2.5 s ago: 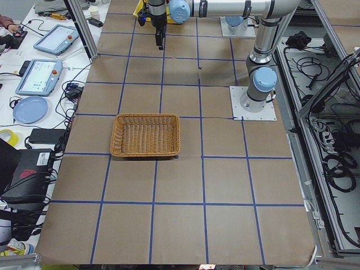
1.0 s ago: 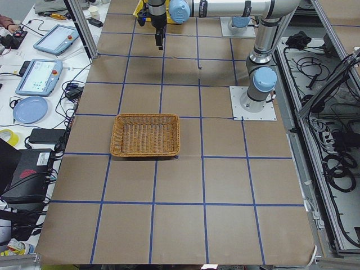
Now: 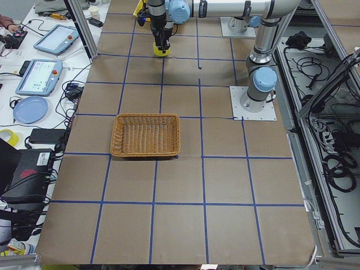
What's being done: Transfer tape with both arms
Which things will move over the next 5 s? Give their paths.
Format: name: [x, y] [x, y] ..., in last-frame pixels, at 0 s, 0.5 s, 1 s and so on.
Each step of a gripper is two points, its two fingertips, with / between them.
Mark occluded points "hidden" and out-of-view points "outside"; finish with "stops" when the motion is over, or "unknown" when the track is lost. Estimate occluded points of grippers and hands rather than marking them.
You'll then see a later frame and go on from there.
yellow tape roll: [161, 49] [162, 52] [163, 54] [163, 55] [163, 55] [163, 55] [163, 55] [163, 54] [162, 54] [159, 57] [150, 68]
left gripper: [161, 50]/[159, 46] [161, 50]/[158, 46] [161, 51]/[158, 46] [161, 50]/[159, 46] [160, 50]/[159, 46] [160, 51]/[160, 47] [160, 56]/[160, 52] [160, 60]/[160, 55] [160, 60]/[160, 57] [158, 63]/[158, 60] [149, 75]/[149, 72]

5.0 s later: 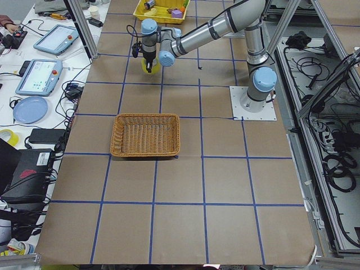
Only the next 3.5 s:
yellow tape roll: [150, 65] [152, 92] [154, 119] [153, 130] [153, 133] stops
left gripper: [149, 72]/[149, 69] [149, 100]/[150, 97] [149, 128]/[151, 125] [146, 132]/[148, 128] [143, 124]/[145, 120] [144, 110]/[145, 105] [154, 84]/[155, 79] [164, 57]/[164, 53]

